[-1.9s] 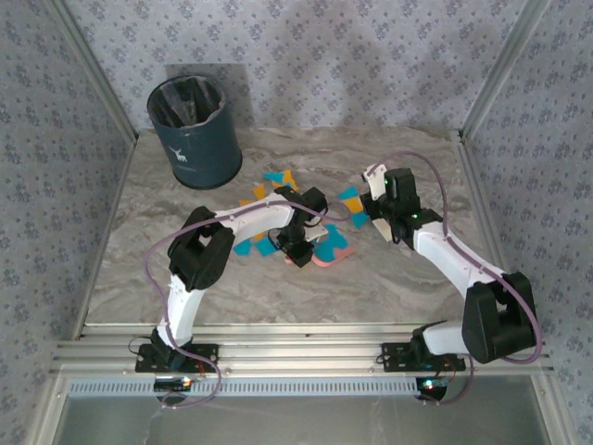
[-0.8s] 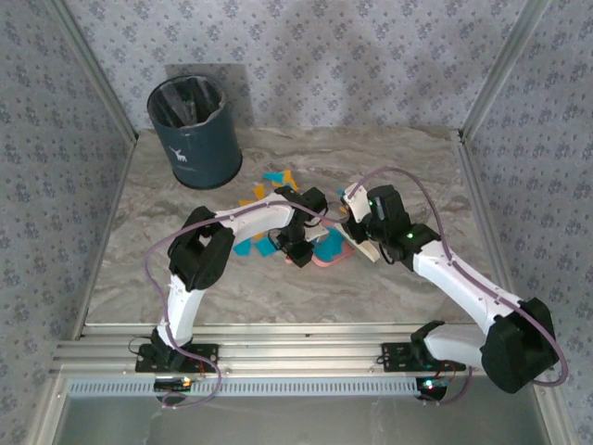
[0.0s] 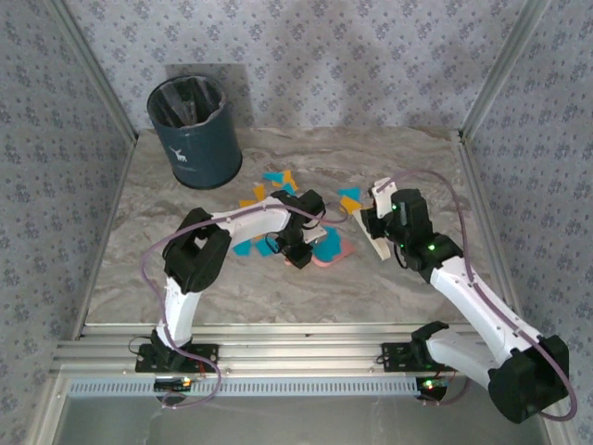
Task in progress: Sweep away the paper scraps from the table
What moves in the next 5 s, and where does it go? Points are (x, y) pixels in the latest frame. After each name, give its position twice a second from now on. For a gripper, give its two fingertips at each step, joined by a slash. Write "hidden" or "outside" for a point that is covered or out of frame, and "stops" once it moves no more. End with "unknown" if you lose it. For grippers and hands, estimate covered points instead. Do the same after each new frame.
pink dustpan: (325, 246) (323, 226) (313, 193) (294, 141) (273, 94) (244, 77) (230, 72) (220, 69) (210, 67) (206, 69) (201, 66)
wooden hand brush: (372, 230) (384, 228) (385, 228) (385, 229) stops
blue paper scrap 2: (332, 239) (329, 220) (319, 186) (300, 132) (278, 84) (247, 68) (229, 69) (216, 72) (205, 75) hidden hidden
clump of blue paper scraps: (325, 245) (322, 226) (313, 193) (295, 139) (274, 91) (242, 75) (225, 74) (212, 77) (202, 79) hidden hidden
robot's left gripper: (295, 261)/(300, 265) (293, 245)/(298, 250) (285, 224)/(291, 228) (270, 174)/(277, 177) (262, 133)/(269, 134) (242, 117)/(247, 115) (230, 114)/(235, 110) (220, 106)/(222, 100) (221, 99)/(222, 93) (221, 104)/(222, 97) (217, 98)/(216, 91)
robot's right gripper: (365, 209)/(373, 206) (384, 205)/(392, 204) stops

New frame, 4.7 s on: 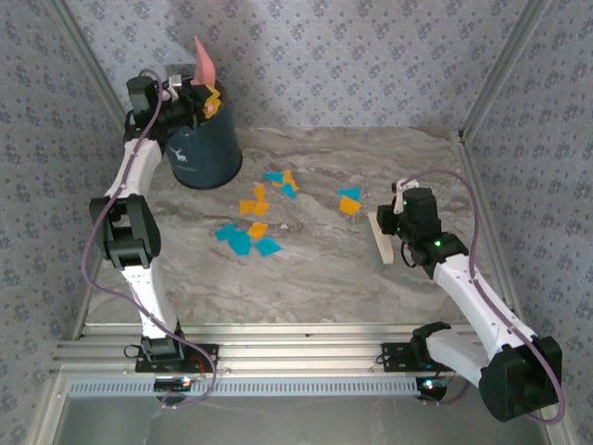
pink dustpan: (205, 70) (199, 64) (199, 63) (220, 82) (253, 132) (275, 177) (296, 203) (313, 224) (318, 232) stops
wooden hand brush: (384, 233) (384, 233) (383, 233) (383, 233) (382, 230) (390, 225) (398, 212) (401, 198) (384, 188) (367, 190) (351, 196)
blue paper scrap 1: (349, 194) (349, 194) (349, 194) (349, 194) (349, 194) (349, 194) (349, 194) (349, 194) (349, 194) (347, 196) (335, 207)
orange paper scrap 1: (349, 206) (349, 206) (349, 206) (349, 206) (349, 206) (349, 206) (349, 206) (349, 206) (349, 206) (348, 208) (340, 219)
robot's left gripper: (219, 101)/(218, 94) (215, 93)/(213, 86) (213, 85)/(209, 78) (231, 111)/(233, 104) (257, 173)/(262, 170) (263, 214)/(270, 214) (277, 239)/(284, 241) (289, 245)/(296, 248) (292, 250)/(298, 253) stops
robot's right gripper: (383, 209)/(390, 208) (383, 209)/(390, 209) (382, 209)/(390, 209) (383, 209)/(391, 209) (383, 205)/(390, 205) (391, 201)/(398, 201) (403, 194)/(411, 194) (401, 173)/(408, 173) (373, 161)/(381, 159) (353, 167)/(360, 164) (337, 179)/(343, 175)

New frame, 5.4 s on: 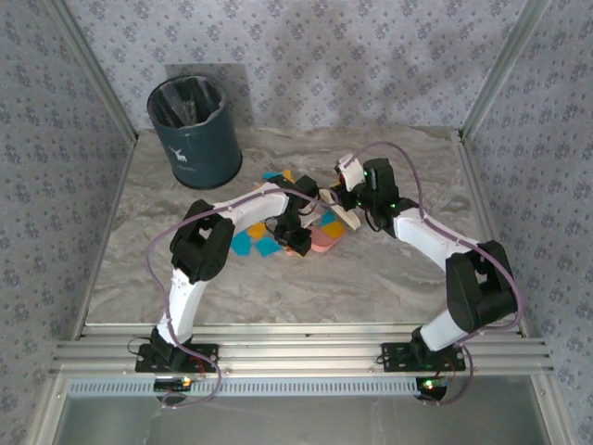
pink dustpan: (320, 234) (318, 235) (305, 225) (292, 215) (266, 210) (238, 208) (241, 210) (253, 216) (267, 224) (285, 239) (296, 253)
wooden hand brush: (340, 205) (340, 210) (341, 202) (342, 194) (317, 200) (280, 213) (280, 217) (315, 216) (342, 215) (358, 210) (361, 211)
blue paper scrap 1: (325, 219) (317, 231) (301, 221) (286, 212) (258, 209) (228, 211) (231, 213) (242, 218) (255, 224) (273, 238) (285, 252)
orange paper scrap 1: (333, 229) (323, 239) (308, 230) (293, 221) (266, 216) (237, 215) (240, 218) (252, 223) (265, 230) (281, 245) (292, 260)
blue paper scrap 3: (267, 246) (267, 246) (267, 246) (267, 246) (267, 246) (267, 246) (274, 246) (308, 245) (330, 245) stops
orange paper scrap 2: (258, 230) (258, 230) hidden hidden hidden (257, 230) (263, 231) (300, 229) (328, 229) (337, 229) (338, 229)
robot's left gripper: (295, 253)/(301, 256) (296, 253)/(302, 256) (291, 248)/(297, 251) (275, 240)/(282, 243) (236, 238)/(244, 240) (219, 239)/(227, 240) (220, 242)/(228, 243) (227, 246)/(235, 248) (243, 248)/(250, 251) (257, 261)/(264, 264) (272, 278)/(278, 283)
robot's right gripper: (331, 187)/(337, 183) (332, 191)/(338, 188) (363, 176)/(370, 174) (356, 177)/(363, 176) (319, 169)/(325, 169) (283, 180)/(288, 181) (284, 189)/(289, 191) (328, 188)/(334, 190) (351, 188)/(358, 189) (359, 181)/(366, 181) (366, 183)/(374, 182)

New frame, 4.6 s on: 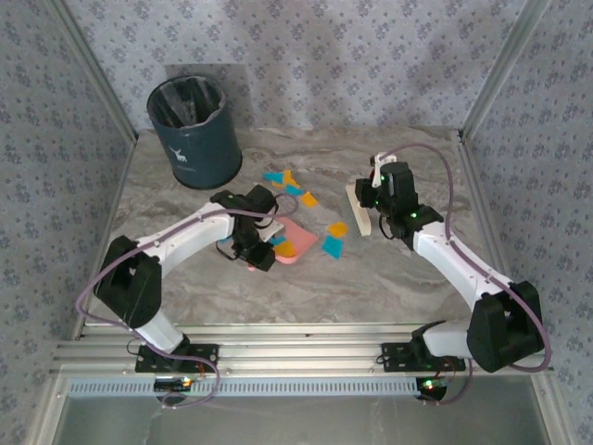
pink dustpan: (288, 242) (298, 256) (308, 271) (311, 267) (314, 261) (316, 258) (315, 256) (308, 234) (287, 193) (263, 149) (242, 108)
wooden hand brush: (360, 208) (361, 211) (361, 215) (351, 220) (343, 226) (336, 230) (335, 226) (364, 216) stops
blue paper scrap 1: (277, 241) (287, 255) (296, 269) (300, 265) (303, 258) (305, 255) (305, 253) (295, 234) (274, 197) (250, 157) (230, 120)
orange paper scrap 1: (284, 248) (293, 263) (302, 278) (306, 275) (308, 268) (311, 265) (311, 263) (303, 242) (284, 203) (263, 160) (244, 121)
blue paper scrap 3: (332, 246) (332, 246) (332, 246) (332, 246) (333, 249) (328, 252) (323, 254) (316, 232) (296, 189) (272, 142) (248, 104)
orange paper scrap 2: (338, 229) (338, 229) (338, 229) (338, 229) (329, 233) (319, 236) (313, 236) (306, 216) (283, 178) (257, 137) (234, 101)
robot's left gripper: (260, 264)/(267, 268) (274, 281)/(279, 286) (275, 288)/(280, 293) (278, 285)/(284, 290) (282, 279)/(288, 283) (285, 277)/(291, 281) (286, 275)/(292, 279) (279, 257)/(286, 261) (268, 232)/(275, 235) (253, 194)/(260, 195) (236, 148)/(243, 149)
robot's right gripper: (361, 182)/(368, 182) (365, 182)/(373, 181) (351, 191)/(358, 188) (336, 198)/(343, 194) (327, 207)/(333, 202) (320, 212)/(326, 208) (322, 209)/(328, 205) (358, 192)/(366, 190) (375, 192)/(383, 191) (369, 195)/(377, 193) (367, 196)/(375, 194)

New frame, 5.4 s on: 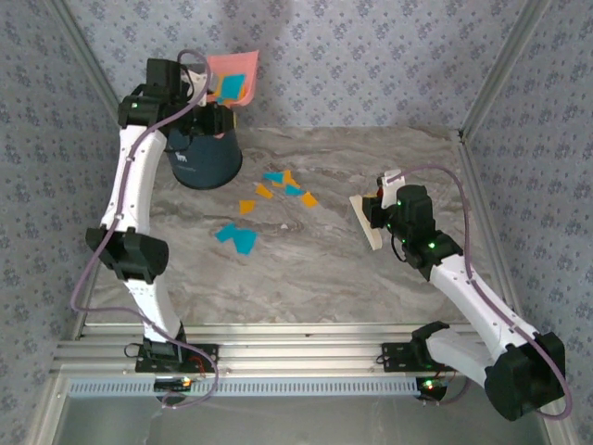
pink dustpan: (230, 83) (212, 75) (206, 70) (204, 70) (200, 69) (194, 66) (192, 64) (194, 61) (196, 58) (204, 100) (190, 141)
wooden hand brush: (368, 219) (368, 219) (368, 220) (368, 222) (368, 223) (368, 225) (365, 226) (357, 227) (349, 228) (314, 225) (256, 225)
orange paper scrap 1: (235, 92) (214, 84) hidden hidden hidden hidden hidden hidden hidden hidden hidden
blue paper scrap 3: (233, 86) (214, 79) (205, 74) (200, 78) hidden hidden hidden hidden hidden hidden hidden
orange paper scrap 2: (219, 84) (201, 82) (195, 82) hidden hidden hidden (177, 125) hidden hidden hidden hidden
robot's left gripper: (227, 124)/(233, 123) (215, 117)/(220, 113) (213, 105)/(217, 100) (216, 106)/(218, 99) (211, 105)/(211, 98) (210, 99)/(208, 92) (207, 89)/(204, 81) (208, 90)/(205, 82) (203, 82)/(204, 76) (212, 145)/(218, 142) (192, 186)/(199, 185)
robot's right gripper: (366, 197)/(374, 195) (366, 197)/(374, 196) (366, 197)/(374, 196) (366, 200)/(374, 199) (366, 201)/(374, 199) (366, 203)/(374, 201) (366, 204)/(373, 202) (365, 204)/(373, 203) (357, 204)/(365, 202) (316, 197)/(322, 195) (257, 193)/(262, 191)

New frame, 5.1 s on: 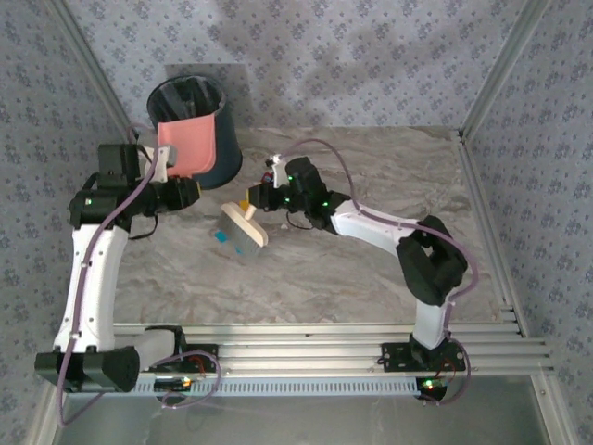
pink dustpan: (186, 148) (185, 157) (188, 164) (208, 173) (233, 183) (252, 197) (275, 225) (294, 238) (306, 246) (312, 247) (312, 245)
wooden hand brush: (245, 225) (227, 235) (249, 224) (288, 217) (330, 211) (338, 207) (360, 203) (381, 210) (377, 209) (358, 209) (347, 214)
orange paper scrap 3: hidden (309, 198) hidden hidden (313, 197) hidden (328, 201) (328, 201) (328, 201) (328, 201) (323, 201)
orange paper scrap 4: hidden hidden (263, 191) (268, 190) (275, 188) hidden (272, 187) (272, 187) hidden hidden hidden
orange paper scrap 5: (246, 206) hidden (249, 205) (272, 201) (301, 196) (311, 198) stops
blue paper scrap 4: (245, 241) (245, 241) hidden hidden (325, 230) (339, 230) (341, 229) (343, 229) (343, 229) (343, 229) (337, 232)
blue paper scrap 5: (225, 233) hidden hidden hidden hidden hidden (335, 216) (335, 216) (335, 216) (335, 216) (329, 220)
blue paper scrap 6: hidden (294, 190) hidden hidden (304, 191) (312, 193) stops
robot's left gripper: (190, 192)/(198, 190) (189, 199)/(197, 198) (191, 205)/(199, 204) (203, 211)/(211, 210) (223, 220)/(230, 220) (235, 230)/(242, 232) (247, 249)/(253, 253) (263, 258)/(269, 263) (277, 262)/(282, 266) stops
robot's right gripper: (248, 193)/(253, 192) (229, 203)/(234, 203) (257, 194)/(262, 195) (297, 183)/(303, 185) (336, 185)/(343, 186) (343, 182)/(350, 183) (361, 177)/(369, 177) (388, 185)/(397, 185) (377, 186)/(385, 185) (349, 186)/(356, 184) (333, 192)/(340, 189)

